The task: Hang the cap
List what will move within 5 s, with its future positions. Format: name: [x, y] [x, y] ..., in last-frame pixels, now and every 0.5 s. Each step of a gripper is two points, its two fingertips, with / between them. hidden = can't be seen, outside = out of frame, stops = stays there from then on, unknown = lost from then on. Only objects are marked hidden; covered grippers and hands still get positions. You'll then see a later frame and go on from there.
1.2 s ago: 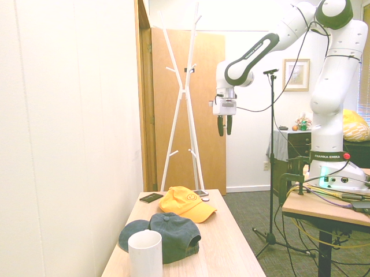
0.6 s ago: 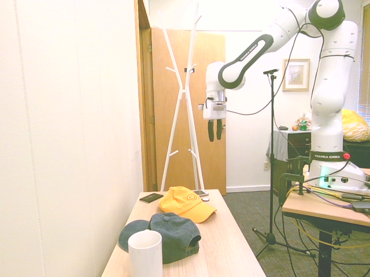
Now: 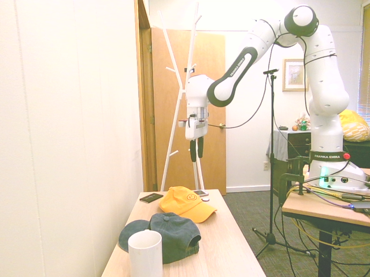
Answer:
yellow smiley cap: [186, 204] [186, 204] [186, 204] [186, 204] [186, 204] [185, 202] [183, 198] [182, 158] [185, 118] [190, 79] [191, 65]
robot gripper: [194, 162]/[201, 158] [187, 178]/[193, 173] [180, 192]/[186, 185] [177, 194]/[183, 187] [177, 195]/[180, 190] [178, 192]/[179, 190] [177, 184]/[178, 182] [178, 144]/[179, 142] [182, 104]/[183, 103] [187, 65]/[188, 64] [189, 51]/[190, 50]

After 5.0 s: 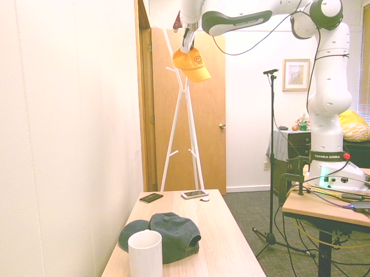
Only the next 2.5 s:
yellow smiley cap: [191, 65] [194, 73] [197, 81] [198, 88] [191, 89] [193, 91]
robot gripper: [189, 51]/[190, 50] [193, 60]/[194, 58] [196, 68]/[198, 67] [199, 75]/[201, 73] [197, 77]/[203, 71] [189, 84]/[196, 77]

